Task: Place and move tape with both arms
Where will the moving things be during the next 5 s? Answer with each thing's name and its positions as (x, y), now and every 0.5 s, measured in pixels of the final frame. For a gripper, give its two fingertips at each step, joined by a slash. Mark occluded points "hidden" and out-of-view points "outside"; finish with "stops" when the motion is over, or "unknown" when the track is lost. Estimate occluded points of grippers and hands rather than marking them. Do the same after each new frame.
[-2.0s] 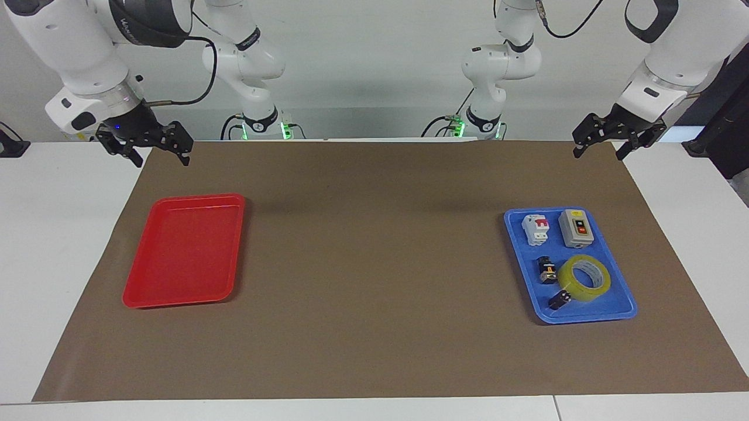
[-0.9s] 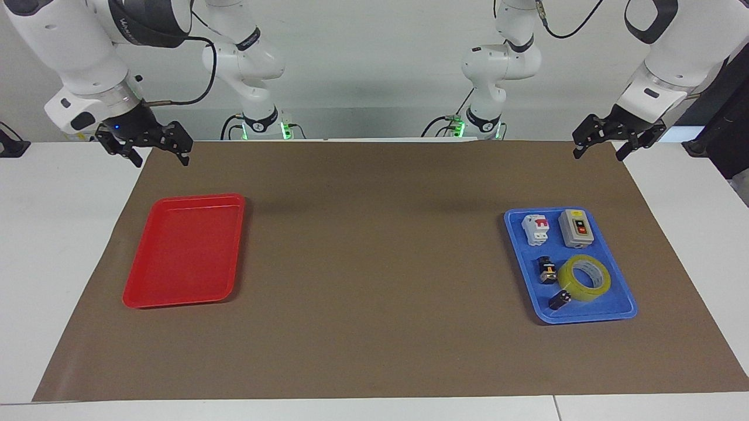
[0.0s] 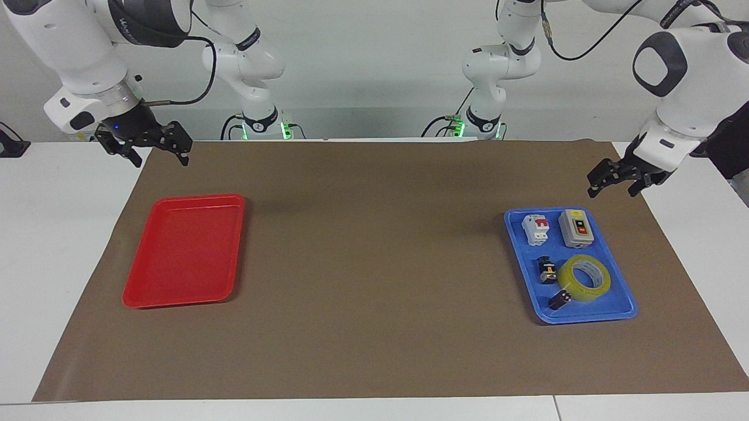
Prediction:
yellow tape roll: (584, 277) (584, 277) (584, 277) (584, 277) (584, 277) (589, 276) (603, 271) (561, 252) (471, 245) (394, 248) (377, 247)
robot's left gripper: (594, 196)/(632, 194) (591, 243)/(626, 240) (599, 259)/(625, 247) (591, 272)/(613, 257) (587, 277)/(607, 261) (585, 275)/(596, 266) (612, 272)/(618, 269) (592, 245)/(600, 245) (479, 248)/(487, 247) (407, 248)/(414, 247) (389, 248)/(396, 247)

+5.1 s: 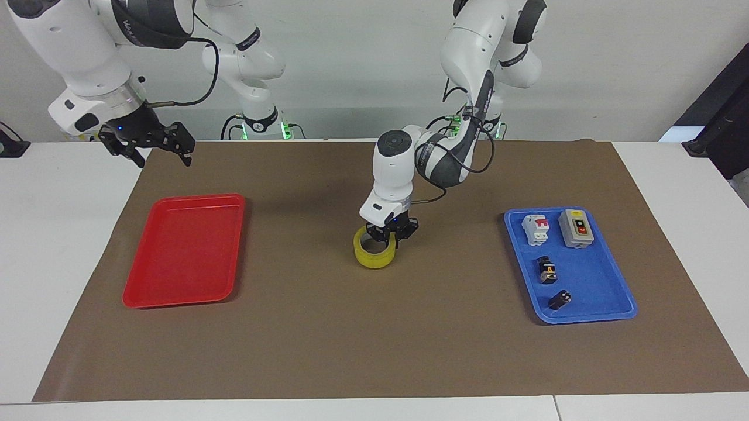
yellow tape roll: (374, 247) (371, 246) (371, 246) (371, 246) (371, 246) (357, 248) (294, 252) (202, 244) (192, 244) stops
robot's left gripper: (388, 248)/(395, 247) (378, 246)/(395, 245) (416, 224)/(449, 220) (498, 209)/(533, 204) (565, 172)/(602, 169) (590, 157)/(627, 154) (585, 157)/(623, 154) (575, 156)/(614, 155) stops
robot's right gripper: (144, 164)/(187, 163) (158, 172)/(202, 169) (254, 208)/(294, 204) (343, 239)/(376, 234) (342, 251)/(371, 246) (350, 250)/(358, 249) (269, 258)/(278, 257) (173, 250)/(182, 248) (164, 250)/(172, 248) (170, 250)/(182, 248) (141, 232)/(179, 222)

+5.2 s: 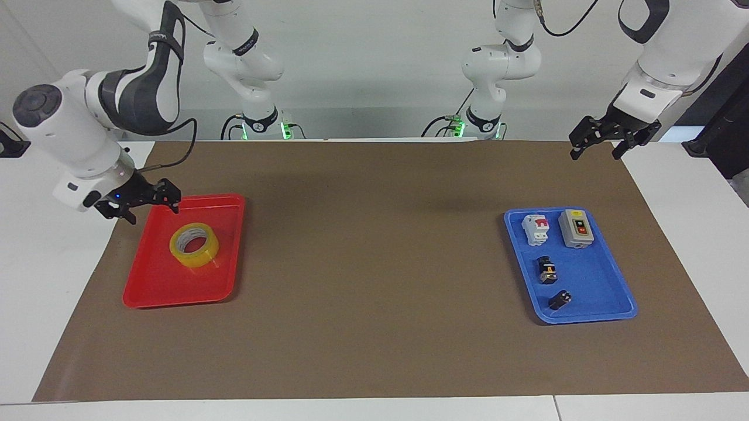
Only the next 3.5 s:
robot's right gripper: (134, 219)/(174, 209) (115, 165)/(161, 158) (143, 155)/(186, 148) (153, 152)/(196, 147) (142, 151)/(186, 147) stops

